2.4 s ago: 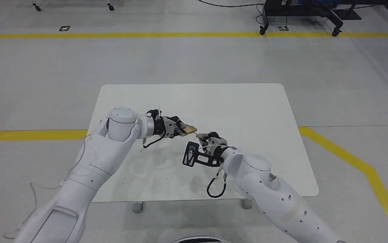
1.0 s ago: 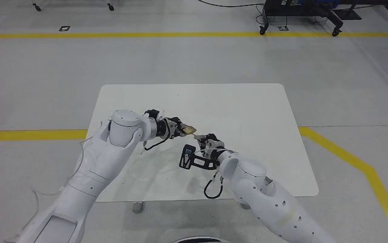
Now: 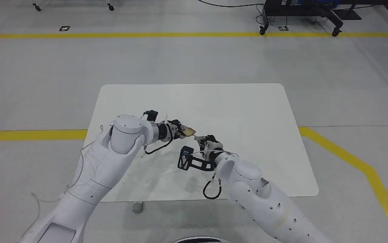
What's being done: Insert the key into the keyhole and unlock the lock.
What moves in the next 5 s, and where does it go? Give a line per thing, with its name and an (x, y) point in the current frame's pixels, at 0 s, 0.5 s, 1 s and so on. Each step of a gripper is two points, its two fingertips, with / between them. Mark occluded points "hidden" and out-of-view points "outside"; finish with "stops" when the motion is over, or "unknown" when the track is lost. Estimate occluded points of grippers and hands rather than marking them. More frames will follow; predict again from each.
brass padlock: (187, 131) (186, 133) (186, 134) (187, 134) (187, 132) (184, 124) (180, 114) stops
small silver key: (195, 137) (194, 138) (193, 139) (192, 139) (193, 136) (190, 128) (185, 119) (184, 121) stops
left gripper: (187, 128)/(184, 135) (186, 130)/(184, 137) (185, 131)/(183, 138) (186, 131)/(184, 138) (186, 129)/(185, 137) (183, 121)/(182, 128) (179, 111)/(178, 118) stops
right gripper: (194, 137)/(196, 139) (193, 138)/(195, 140) (191, 139)/(193, 141) (191, 139)/(192, 140) (192, 135)/(194, 141) (197, 128)/(195, 145) (198, 123)/(195, 145) (190, 124)/(189, 138) (183, 125)/(184, 132) (182, 124)/(183, 131) (182, 123)/(183, 128)

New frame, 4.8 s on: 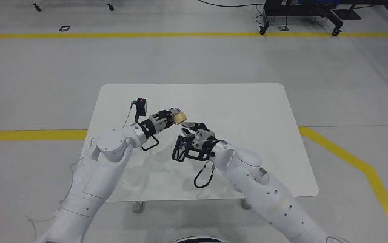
right gripper: (182, 124)/(182, 129) (182, 123)/(183, 126) (185, 122)/(183, 127) (183, 128)/(184, 131) (189, 132)/(189, 134) (186, 134)/(186, 136) (185, 133)/(185, 135) (184, 132)/(185, 136) (184, 129)/(184, 136) (184, 128)/(183, 134) (183, 129)/(184, 132)

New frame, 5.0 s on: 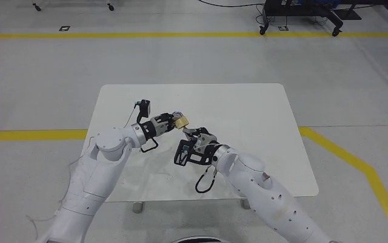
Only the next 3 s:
brass padlock: (181, 121) (180, 119) (182, 118) (186, 119) (190, 130) (197, 137) (191, 135)
small silver key: (185, 129) (187, 126) (191, 122) (195, 122) (195, 138) (200, 144) (191, 143)
left gripper: (180, 115)/(179, 122) (179, 114)/(179, 121) (180, 115)/(181, 121) (182, 117)/(183, 123) (187, 123)/(187, 129) (196, 126)/(192, 132) (188, 108)/(179, 116)
right gripper: (183, 129)/(184, 132) (186, 124)/(186, 126) (192, 120)/(191, 122) (203, 112)/(197, 119) (227, 97)/(202, 123) stops

